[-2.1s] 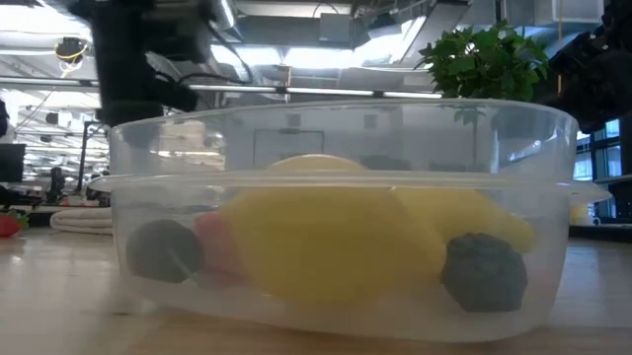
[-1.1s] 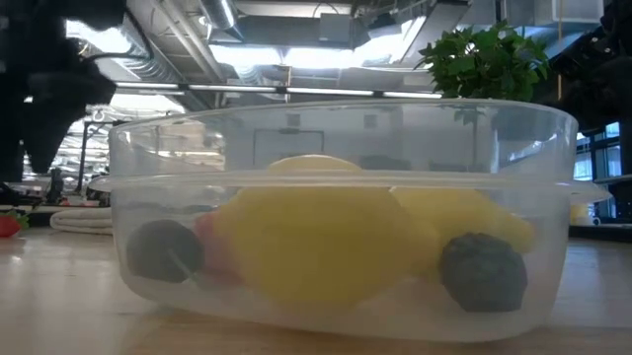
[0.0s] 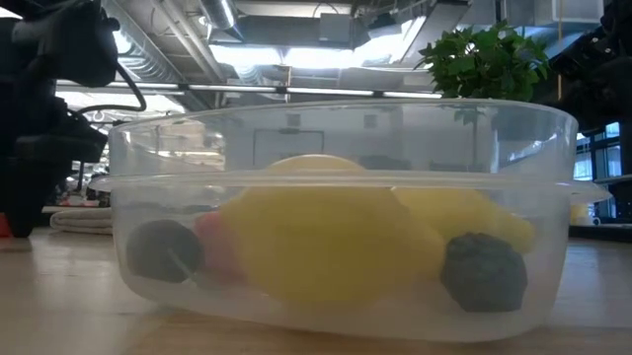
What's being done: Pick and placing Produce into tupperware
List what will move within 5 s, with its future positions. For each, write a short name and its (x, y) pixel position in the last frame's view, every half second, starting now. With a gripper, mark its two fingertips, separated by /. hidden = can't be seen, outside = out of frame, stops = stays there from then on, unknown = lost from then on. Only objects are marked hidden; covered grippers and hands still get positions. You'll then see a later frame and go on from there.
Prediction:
red strawberry with green leaves: (6, 224) (43, 176) (81, 129) (147, 75) (287, 41) (331, 59) hidden hidden hidden hidden hidden
clear plastic container: (345, 218) (345, 218) (345, 218) (345, 218) (345, 218) (345, 218) (342, 218) (336, 217) stops
robot's left gripper: outside/(14, 246) outside/(6, 246) outside/(12, 239) (186, 104)/(191, 90) (307, 60)/(305, 38) (348, 124)/(342, 99) (341, 208)/(336, 191) (347, 207)/(340, 184) (348, 131)/(338, 95) (186, 94)/(182, 73) (56, 125)/(56, 109)

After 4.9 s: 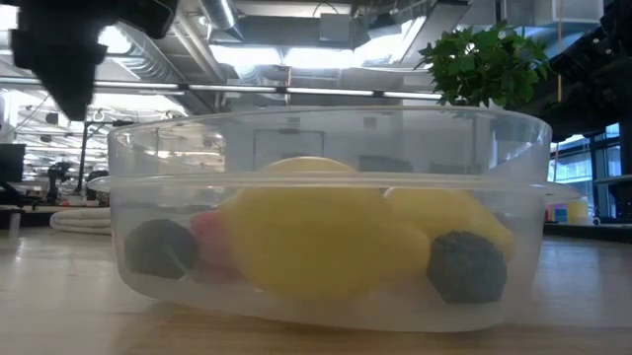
robot's left gripper: (77, 123)/(82, 109) (12, 161)/outside (23, 166)/(10, 158) (16, 170)/outside outside outside outside outside outside (77, 187)/(62, 184) (305, 55)/(296, 48)

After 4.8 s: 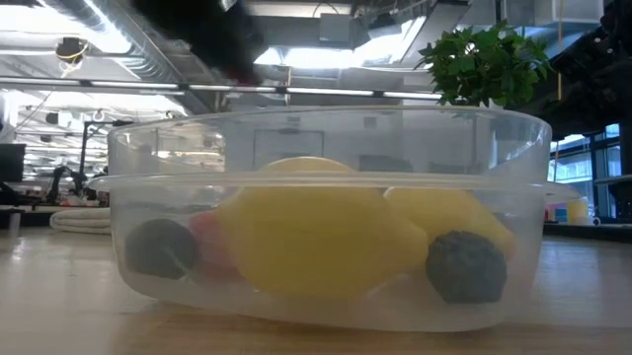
robot's left gripper: (259, 85)/(250, 76) (335, 121)/(327, 118) (330, 177)/(322, 177) (332, 176)/(322, 175) (323, 167)/(302, 164) (98, 136)/(69, 121) outside outside outside outside outside

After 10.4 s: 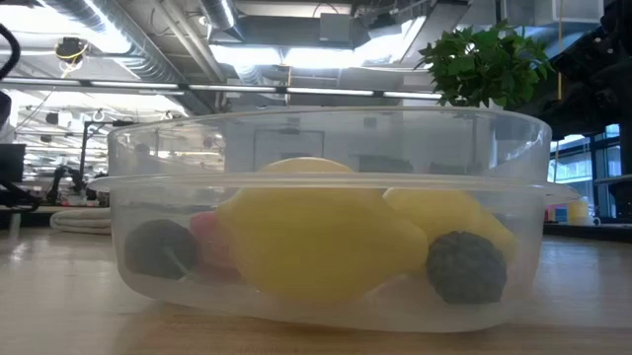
robot's left gripper: outside outside outside outside outside outside outside outside outside outside (180, 69)/(180, 69)

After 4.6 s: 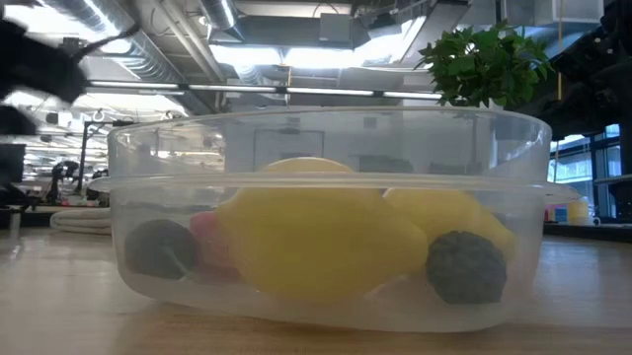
dark round berry: hidden (227, 11) (317, 42) (324, 96) (323, 124) (324, 130) hidden hidden hidden hidden hidden
robot's left gripper: outside (210, 55)/(210, 55) (306, 93)/(306, 93) (314, 151)/(314, 151) (300, 182)/(300, 182) (305, 186)/(305, 186) (312, 180)/(312, 180) (314, 181)/(314, 181) (319, 182)/(309, 180) (320, 112)/(315, 108) (280, 92)/(281, 91)
robot's right gripper: (517, 137)/(507, 140) (517, 136)/(507, 140) (517, 136)/(507, 140) (517, 136)/(507, 140) (517, 136)/(507, 140) (517, 136)/(507, 140) (517, 136)/(507, 140) (517, 136)/(507, 140) (517, 136)/(507, 140) (517, 135)/(506, 139) (510, 82)/(503, 89)

